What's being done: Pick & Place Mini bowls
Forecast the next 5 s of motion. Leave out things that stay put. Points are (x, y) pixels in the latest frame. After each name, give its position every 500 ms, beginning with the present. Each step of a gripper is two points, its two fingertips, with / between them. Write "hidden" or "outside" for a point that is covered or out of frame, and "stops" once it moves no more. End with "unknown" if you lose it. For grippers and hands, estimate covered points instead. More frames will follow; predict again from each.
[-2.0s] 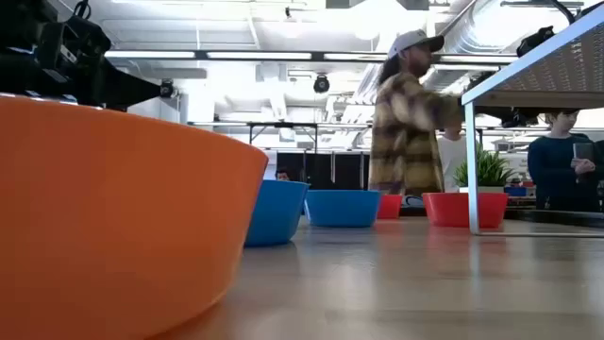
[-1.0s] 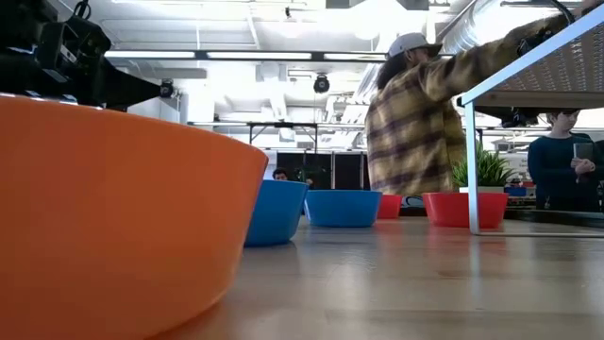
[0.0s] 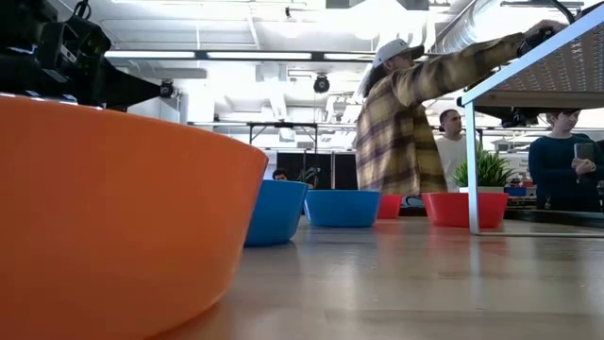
red mini bowl: (465, 210) (465, 210) (465, 210) (465, 210) (465, 210) (465, 210) (465, 210) (459, 210) (457, 210) (442, 144) (490, 69)
robot's right gripper: (457, 104)/(457, 104) (457, 104)/(457, 104) (464, 42)/(464, 42) (426, 61)/(426, 61) (452, 121)/(454, 122) (482, 182)/(497, 186) (477, 198)/(488, 201) (470, 199)/(475, 200) (464, 214)/(467, 214) (459, 155)/(460, 155) (503, 88)/(503, 88)

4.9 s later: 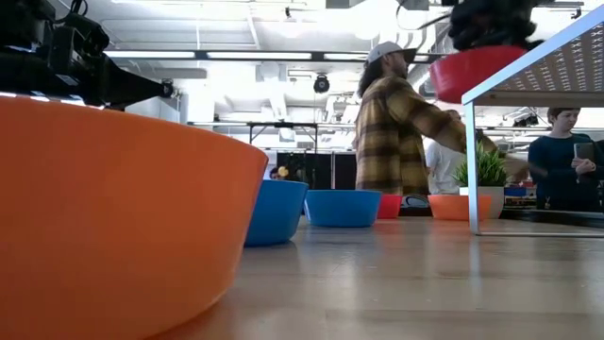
robot's right gripper: (495, 91)/(495, 91) (556, 62)/(556, 62) outside outside outside outside outside outside outside outside outside

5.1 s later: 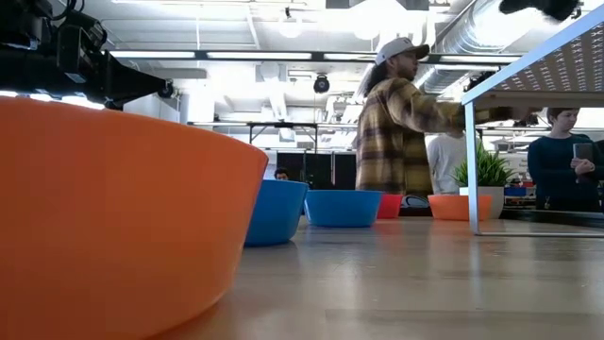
orange mini bowl: (460, 208) (460, 208) (460, 208) (460, 208) (460, 208) (460, 208) (461, 208) (466, 208) (471, 209) stops
robot's left gripper: (165, 89)/(165, 89) (165, 102)/(165, 102) (166, 108)/(166, 108) stops
robot's right gripper: (500, 18)/(500, 18) (387, 60)/(387, 60) (368, 107)/(368, 107) (418, 143)/(425, 144) (435, 179)/(452, 179) (436, 197)/(449, 194) (439, 203)/(441, 203) (447, 197)/(448, 197) (455, 173)/(466, 176) (483, 188)/(496, 190) (482, 203)/(490, 205)

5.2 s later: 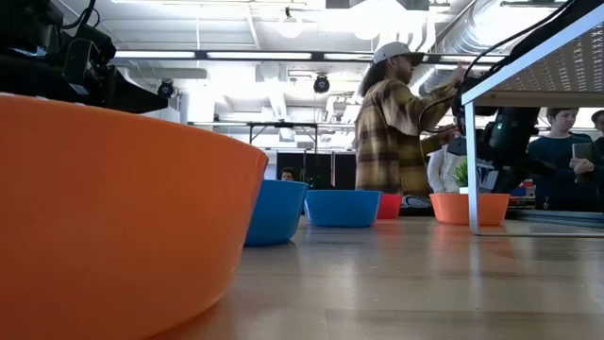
orange mini bowl: (470, 209) (459, 148) (521, 45) (557, 17) (595, 6) (601, 3) hidden hidden hidden hidden hidden
robot's right gripper: (482, 207)/(486, 208) (475, 150)/(475, 150) (528, 62)/(528, 62) (576, 27)/(576, 28) outside outside outside outside outside outside outside

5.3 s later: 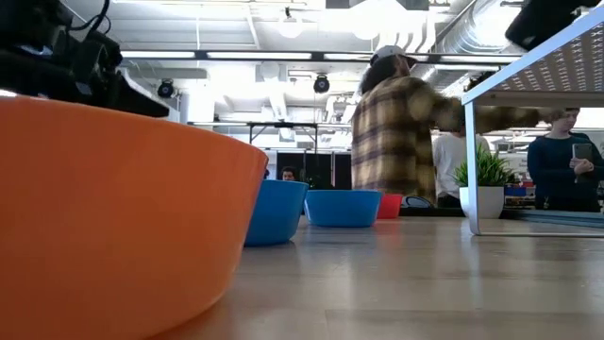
robot's left gripper: (168, 110)/(168, 110) (192, 122)/(192, 122) (221, 147)/(223, 146) (226, 181)/(235, 179) (223, 194)/(228, 193) (223, 195)/(230, 193) (228, 194)/(230, 193) (233, 194)/(235, 193) (235, 197)/(241, 194) (245, 189)/(245, 189) (286, 150)/(286, 150)
robot's right gripper: (514, 36)/(513, 37) (447, 75)/(447, 75) (435, 93)/(435, 93) (435, 93)/(435, 93) (435, 93)/(435, 93) (435, 92)/(435, 92) (435, 91)/(435, 91) (436, 90)/(436, 91) (436, 90)/(436, 91) (435, 91)/(435, 91) (411, 102)/(411, 103)

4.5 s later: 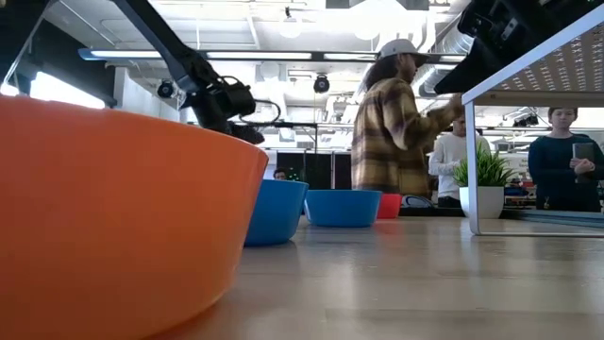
blue mini bowl: hidden (300, 156) (323, 131) (326, 125) (326, 124) (329, 122) (368, 105) (452, 66) (525, 36) (553, 38) (576, 40)
robot's left gripper: (245, 189)/(245, 189) (286, 150)/(286, 150) (309, 133)/(309, 133) (311, 132)/(311, 132) (311, 132)/(311, 132) (313, 130)/(314, 129) (299, 102)/(305, 97) (293, 88)/(294, 87) stops
robot's right gripper: (435, 91)/(435, 91) (411, 102)/(411, 103) (388, 99)/(388, 103) (371, 106)/(362, 102) (358, 116)/(347, 111) (356, 115)/(355, 114) (369, 107)/(369, 107) (437, 47)/(437, 47) outside outside outside

